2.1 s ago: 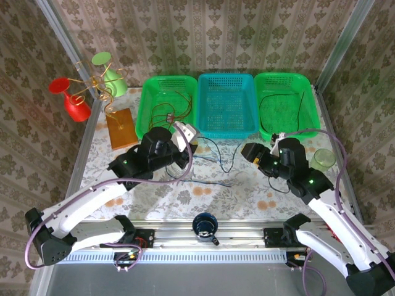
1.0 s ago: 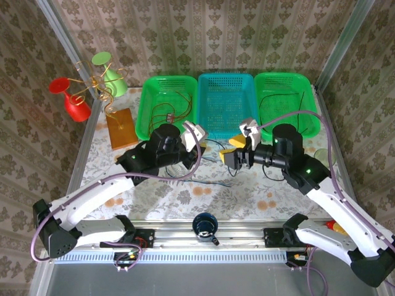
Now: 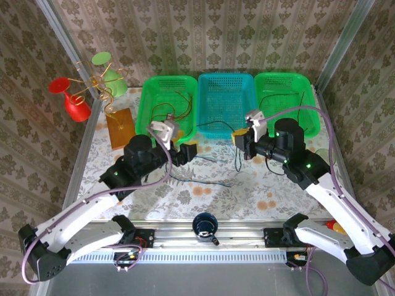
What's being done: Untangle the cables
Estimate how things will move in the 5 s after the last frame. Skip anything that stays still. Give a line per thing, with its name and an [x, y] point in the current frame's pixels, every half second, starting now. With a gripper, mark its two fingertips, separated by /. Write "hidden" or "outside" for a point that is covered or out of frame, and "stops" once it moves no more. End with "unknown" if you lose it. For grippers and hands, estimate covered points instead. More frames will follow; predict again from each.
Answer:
black cable: [227, 139] [231, 130] [233, 128] [235, 128] [243, 124] [258, 128] [274, 126] [286, 106] [298, 85] [299, 70] [290, 89]
thin blue cable: [228, 141] [231, 132] [233, 130] [234, 130] [216, 145] [187, 153] [178, 148] [171, 147] [164, 146] [165, 143] [176, 134]
robot's left gripper: [184, 133]/[197, 142] [195, 136]/[205, 140] [221, 130]/[225, 132] [235, 129]/[235, 129] [208, 124]/[208, 124] [164, 127]/[165, 127] [131, 126]/[131, 126] [113, 130]/[113, 130] [137, 124]/[137, 124] [155, 120]/[156, 120] [166, 113]/[166, 113]
robot's right gripper: [232, 134]/[233, 134] [235, 124]/[236, 124] [234, 123]/[234, 123] [235, 124]/[236, 124] [255, 121]/[256, 121] [295, 119]/[296, 119] [318, 122]/[318, 122] [324, 124]/[324, 124] [327, 77]/[328, 77] [324, 16]/[325, 17] [294, 78]/[294, 78]

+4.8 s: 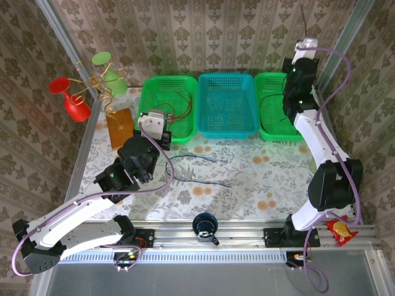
black cable: [295, 74] [283, 111] [283, 114] stops
thin blue cable: [169, 139] [185, 126] [202, 104] [217, 85] [222, 81] [224, 93] [225, 110] [225, 115] stops
robot's left gripper: [160, 115]/[160, 115] [180, 102]/[180, 102] [201, 83]/[201, 83] [225, 46]/[225, 46] [227, 26]/[227, 26] [223, 96]/[223, 96] [220, 105]/[232, 110] [219, 80]/[237, 91] [213, 142]/[225, 153] [224, 170]/[233, 180] [228, 174]/[234, 181]
robot's right gripper: [304, 48]/[305, 48] [287, 102]/[288, 102] [283, 120]/[284, 120] [282, 101]/[302, 108] [285, 104]/[306, 113] [287, 101]/[309, 111] [287, 100]/[309, 110] [286, 109]/[307, 119] [275, 137]/[295, 147] stops

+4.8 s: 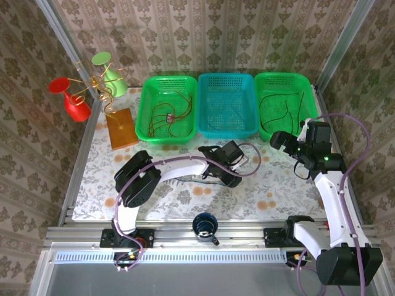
black cable: [191, 170] [191, 170] [191, 170] [191, 167] [192, 154] [195, 153] [196, 152] [196, 152] [197, 151] [204, 146] [217, 137]
thin blue cable: [194, 170] [194, 170] [194, 170] [194, 167] [193, 153] [197, 152] [198, 152] [198, 151] [198, 151] [200, 148] [199, 144]
robot's left gripper: [228, 173]/[236, 181] [226, 177]/[232, 183] [225, 180]/[229, 184] [225, 182]/[225, 182] [214, 132]/[214, 132] [208, 123]/[208, 123] [210, 127]/[210, 127] [211, 126]/[211, 126] [210, 126]/[210, 126] [205, 124]/[205, 124] [182, 121]/[182, 121]
robot's right gripper: [275, 138]/[295, 147] [275, 138]/[295, 147] [275, 138]/[295, 147] [275, 138]/[295, 147] [268, 133]/[285, 139] [232, 143]/[242, 137] [220, 128]/[226, 125] [215, 127]/[221, 126] [213, 128]/[216, 127] [222, 125]/[222, 125] [259, 123]/[259, 123]

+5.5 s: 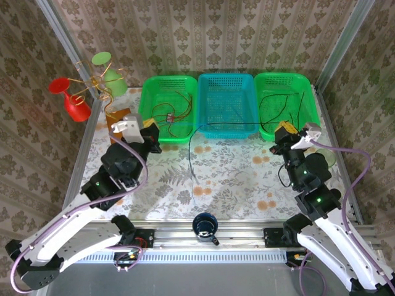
black cable: [223, 133] [236, 129] [244, 128] [248, 131] [248, 135] [284, 147] [304, 151] [303, 123] [302, 74] [291, 74] [283, 104]
thin blue cable: [187, 147] [182, 145] [174, 146] [160, 153] [146, 158] [127, 159] [117, 157] [135, 151] [162, 148] [171, 151] [172, 151]
robot's left gripper: [153, 120]/[153, 120] [138, 127]/[138, 127] [127, 136]/[127, 136] [111, 144]/[111, 144] [99, 153]/[99, 153] [91, 157]/[91, 157] [103, 151]/[103, 151] [126, 135]/[126, 135] [153, 133]/[153, 133] [156, 130]/[156, 130] [162, 128]/[162, 128]
robot's right gripper: [283, 122]/[283, 122] [302, 121]/[303, 121] [318, 118]/[319, 118] [328, 119]/[329, 119] [336, 122]/[336, 122] [343, 124]/[343, 124] [340, 121]/[340, 122] [344, 84]/[345, 84] [345, 14]/[346, 14] [317, 38]/[318, 38] [293, 92]/[294, 92]

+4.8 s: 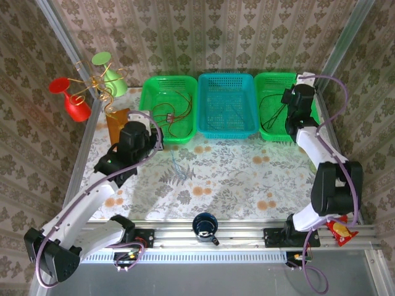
black cable: [283, 102] [281, 107] [280, 113] stops
thin blue cable: [172, 151] [172, 151] [173, 151] [186, 146] [194, 141] [198, 137] [201, 133] [202, 131] [200, 127] [204, 125] [220, 126]
robot's left gripper: [159, 129]/[159, 129] [163, 128]/[163, 128] [163, 130]/[163, 130] [173, 119]/[173, 119] [189, 112]/[189, 112] [197, 109]/[197, 109] [202, 109]/[202, 109] [203, 107]/[203, 107] [202, 107]/[202, 107] [178, 96]/[178, 96] [190, 130]/[190, 130]
robot's right gripper: [298, 85]/[299, 85] [288, 104]/[288, 104] [279, 101]/[295, 111] [267, 104]/[282, 113] [227, 156]/[241, 140] [208, 167]/[218, 143] [187, 155]/[192, 137] [183, 131]/[191, 116] [193, 126]/[197, 116] [207, 134]/[208, 134] [247, 113]/[247, 113]

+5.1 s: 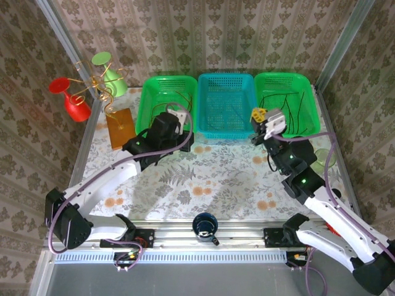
thin blue cable: [223, 126] [225, 136] [237, 148] [246, 107] [252, 89] [257, 72] [253, 67] [245, 73] [235, 91] [224, 113] [223, 116]
robot's left gripper: [192, 135]/[192, 135] [172, 144]/[172, 144] [184, 151]/[184, 151] [194, 135]/[194, 135] [206, 110]/[206, 110] [196, 119]/[196, 119] [196, 117]/[199, 118] [186, 101]/[205, 107] [183, 106]/[202, 112] [181, 113]/[200, 119] [173, 112]/[194, 118]
robot's right gripper: [254, 109]/[255, 109] [277, 100]/[278, 100] [273, 98]/[274, 98] [267, 83]/[268, 83] [246, 67]/[247, 67] [269, 33]/[269, 33] [277, 24]/[278, 24] [255, 40]/[256, 40] [236, 63]/[237, 63] [226, 105]/[227, 105] [226, 81]/[248, 79]

